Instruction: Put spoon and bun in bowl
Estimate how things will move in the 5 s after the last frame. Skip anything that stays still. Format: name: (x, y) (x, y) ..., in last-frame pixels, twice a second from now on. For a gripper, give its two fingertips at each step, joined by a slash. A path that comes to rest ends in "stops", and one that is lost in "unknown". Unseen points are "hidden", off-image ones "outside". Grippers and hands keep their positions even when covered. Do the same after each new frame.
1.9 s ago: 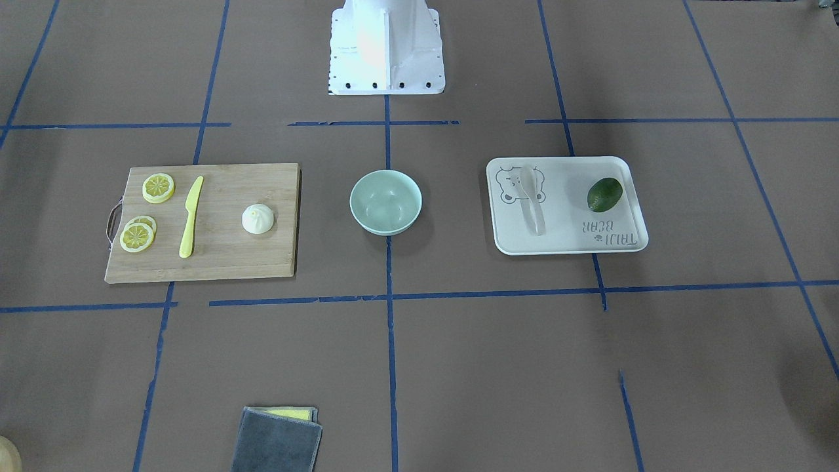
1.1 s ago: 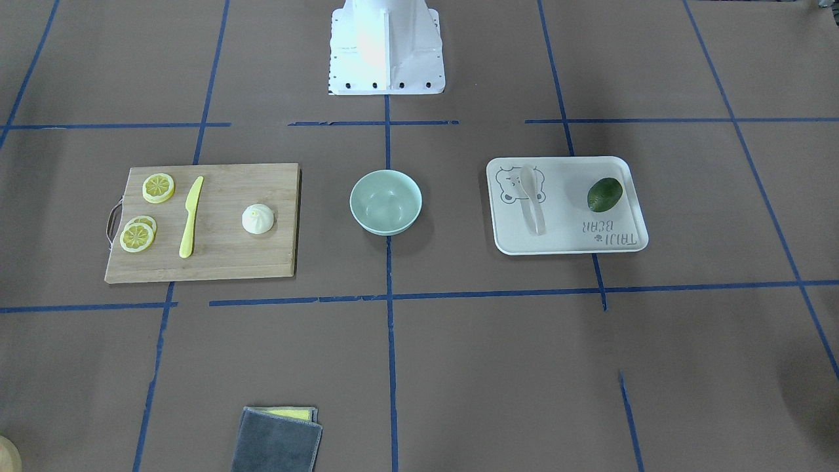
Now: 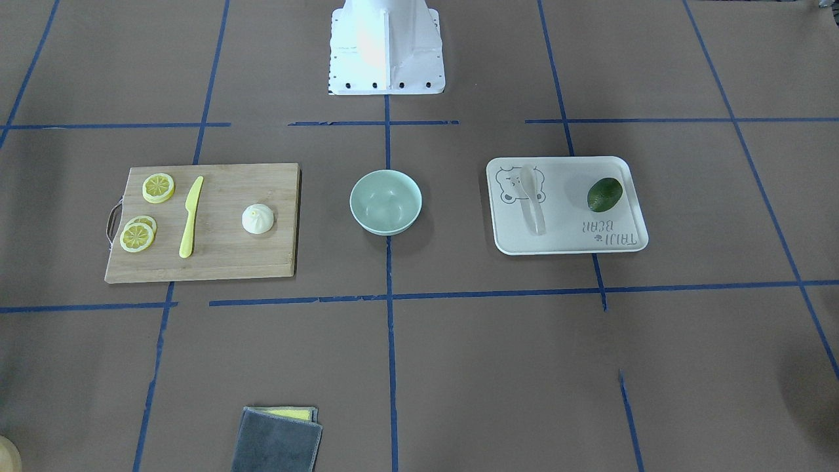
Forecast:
white spoon: (531, 198) (531, 198) (531, 198) (531, 198) (531, 198) (531, 198) (532, 199) (532, 201) (512, 198) (489, 197) (456, 204)
robot's left gripper: outside (823, 193)/(765, 162) (676, 192)/(630, 165) (597, 211)/(550, 202) (562, 211)/(522, 212) (550, 208)/(513, 210) (549, 210)/(517, 213) (538, 212)/(525, 213) (523, 205)/(520, 205) (481, 211)/(478, 212) (425, 217)/(422, 218)

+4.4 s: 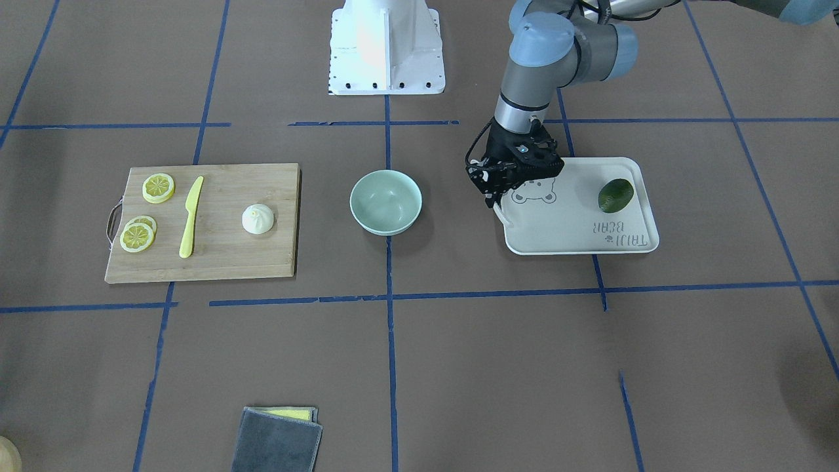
white spoon: (497, 195) (464, 202) (431, 209) (397, 216) stops
robot's left gripper: (495, 206)/(492, 206) (436, 217)/(433, 218) (407, 214)/(404, 215) (425, 205)/(396, 210) (500, 191)/(448, 182) (700, 231)/(636, 209) outside/(816, 188) outside outside stops
robot's right gripper: outside outside outside outside outside (6, 224)/outside (137, 213)/(76, 233) (217, 190)/(158, 205) (267, 204)/(220, 214) (277, 225)/(236, 234) (282, 217)/(252, 224)

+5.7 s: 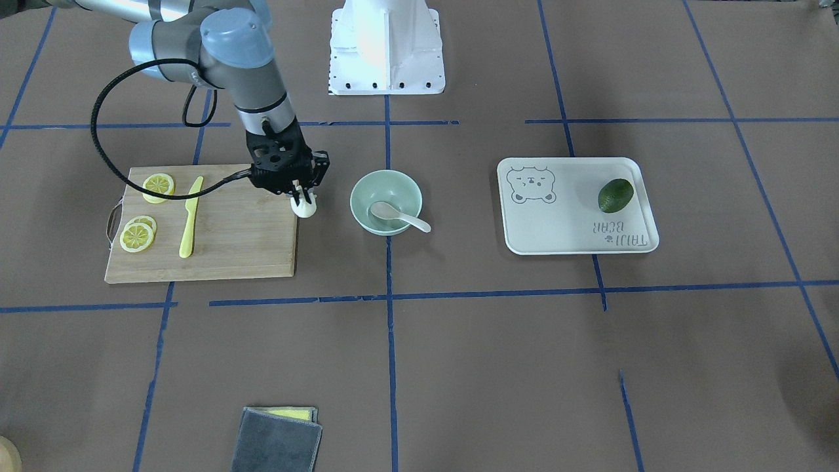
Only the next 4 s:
white bun: (304, 205) (333, 205) (363, 205) (384, 205) stops
robot's left gripper: outside outside outside outside outside/(838, 144) outside/(836, 139) stops
robot's right gripper: (313, 204)/(306, 206) (384, 194)/(375, 195) (388, 181)/(346, 186) (277, 210)/(214, 221) (2, 240)/outside outside outside stops

